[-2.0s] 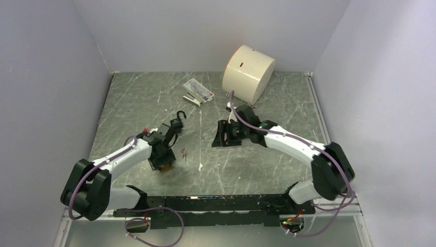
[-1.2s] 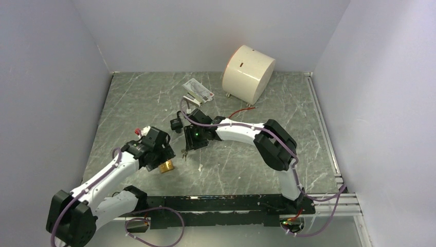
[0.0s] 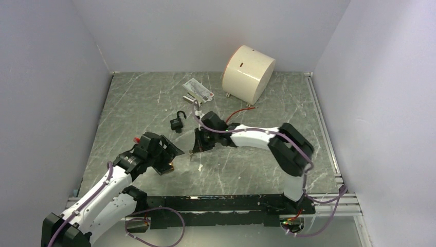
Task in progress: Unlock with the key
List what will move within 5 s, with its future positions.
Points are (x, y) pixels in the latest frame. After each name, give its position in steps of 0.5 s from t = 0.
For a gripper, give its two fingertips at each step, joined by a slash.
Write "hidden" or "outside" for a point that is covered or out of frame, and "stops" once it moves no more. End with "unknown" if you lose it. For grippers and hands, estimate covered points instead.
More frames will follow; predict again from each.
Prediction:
small silver keys on a ring: (191, 155) (195, 138) (202, 134) (203, 135) (204, 134) (206, 132) (207, 129) (209, 127) (211, 125) (214, 122) (215, 122)
robot's left gripper: (172, 165)/(182, 152) (190, 153)/(194, 136) (190, 141)/(194, 127) (200, 133)/(206, 122) (206, 129)/(210, 122) (209, 133)/(211, 132) (209, 133)/(209, 133) (211, 131)/(211, 131) stops
robot's right gripper: (194, 151)/(194, 151) (197, 134)/(197, 134) (204, 131)/(204, 131) (205, 130)/(205, 130) (206, 129)/(206, 129) (208, 126)/(208, 126) (210, 127)/(216, 125) (211, 134)/(215, 131) (211, 134)/(212, 134) (214, 128)/(214, 128) (214, 128)/(214, 128)

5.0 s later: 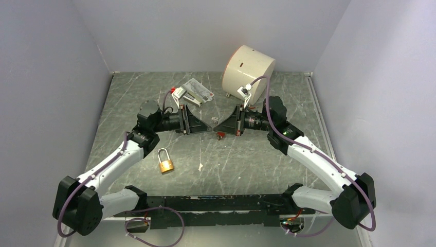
small silver keys on a ring: (215, 122) (215, 122) (211, 121) (204, 125) (202, 128) (202, 129) (202, 121) (202, 113) (201, 112) (200, 110) (210, 122)
robot's left gripper: (211, 128)/(212, 128) (208, 127)/(211, 126) (204, 135)/(204, 115) (206, 138)/(206, 119) (205, 132)/(204, 123) (204, 128)/(204, 128) (197, 109)/(197, 109) (205, 101)/(205, 101) (205, 93)/(205, 93) (205, 89)/(206, 92) (206, 95)/(208, 99)
robot's right gripper: (214, 128)/(214, 128) (214, 128)/(214, 128) (212, 127)/(212, 127) (204, 131)/(204, 131) (203, 134)/(203, 134) (203, 136)/(203, 136) (209, 137)/(214, 129) (204, 114)/(209, 109) (202, 101)/(202, 100) (201, 100)/(201, 100) (212, 112)/(212, 112)

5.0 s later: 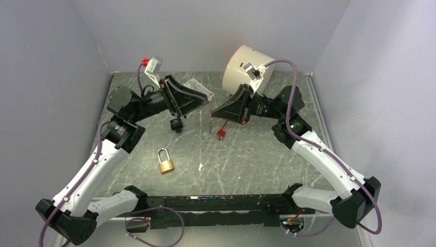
small silver keys on a ring: (211, 122) (210, 121) (210, 123) (211, 121) (210, 121) (208, 121) (215, 134) (218, 140) (219, 145) stops
robot's left gripper: (206, 95)/(208, 99) (211, 106)/(212, 107) (212, 108)/(212, 108) (211, 104)/(211, 104) (209, 103)/(209, 103) (204, 101)/(207, 103) (161, 135)/(177, 124) (154, 171)/(172, 162) (160, 170)/(174, 163) (161, 168)/(174, 162) (164, 167)/(175, 161)
robot's right gripper: (212, 112)/(212, 112) (210, 116)/(210, 116) (210, 116)/(209, 114) (208, 112)/(208, 112) (209, 113)/(209, 112) (210, 112)/(210, 112) (217, 129)/(217, 129) (221, 138)/(221, 138) (222, 141)/(222, 141) stops

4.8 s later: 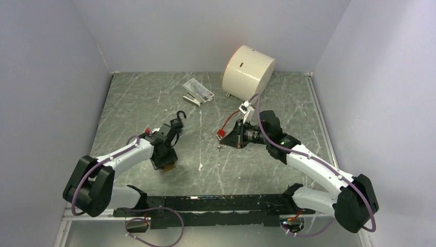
brass padlock: (166, 162) (178, 148) (185, 143) (186, 144) (186, 144) (185, 143) (184, 142) (188, 136) (191, 127) (191, 120) (206, 114)
small silver keys on a ring: (219, 146) (215, 148) (200, 151) (200, 157) (200, 156) (198, 154) (195, 151) (196, 144) (196, 138) (192, 138) (201, 135)
robot's left gripper: (162, 167)/(173, 162) (177, 155)/(186, 147) (187, 150)/(193, 140) (188, 150)/(194, 140) (189, 150)/(194, 140) (188, 150)/(194, 140) (187, 148)/(192, 138) (188, 145)/(193, 134) (194, 125)/(198, 117) (188, 127)/(195, 123) (207, 119)/(209, 123)
robot's right gripper: (221, 141)/(221, 141) (216, 146)/(216, 146) (200, 150)/(200, 150) (201, 155)/(201, 155) (200, 153)/(200, 153) (200, 152)/(200, 152) (195, 147)/(195, 147) (196, 144)/(196, 144) (198, 129)/(198, 129) (209, 121)/(215, 122) (222, 110)/(228, 106)

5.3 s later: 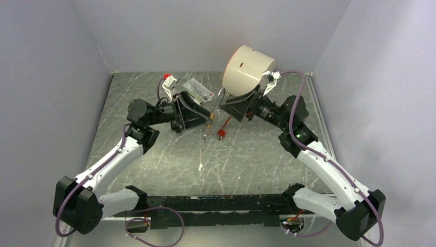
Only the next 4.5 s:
brass padlock: (215, 110) (216, 111) (215, 120) (208, 141) (182, 145) (175, 142) (189, 148) (193, 150) stops
small silver keys on a ring: (206, 133) (206, 133) (207, 139) (207, 156) (183, 162) (170, 159) (181, 162) stops
robot's left gripper: (213, 115)/(211, 120) (214, 117)/(212, 122) (200, 124)/(207, 126) (170, 148)/(171, 148) (154, 154)/(160, 150) (142, 157)/(156, 148) (150, 154)/(165, 145) (155, 142)/(173, 133) (139, 126)/(160, 117) (85, 138)/(108, 129)
robot's right gripper: (221, 105)/(226, 100) (217, 101)/(219, 99) (221, 115)/(221, 115) (211, 138)/(211, 138) (185, 137)/(185, 137) (176, 136)/(176, 136) (195, 142)/(195, 143) (202, 136)/(212, 136) (247, 113)/(267, 117) (287, 121)/(307, 132)

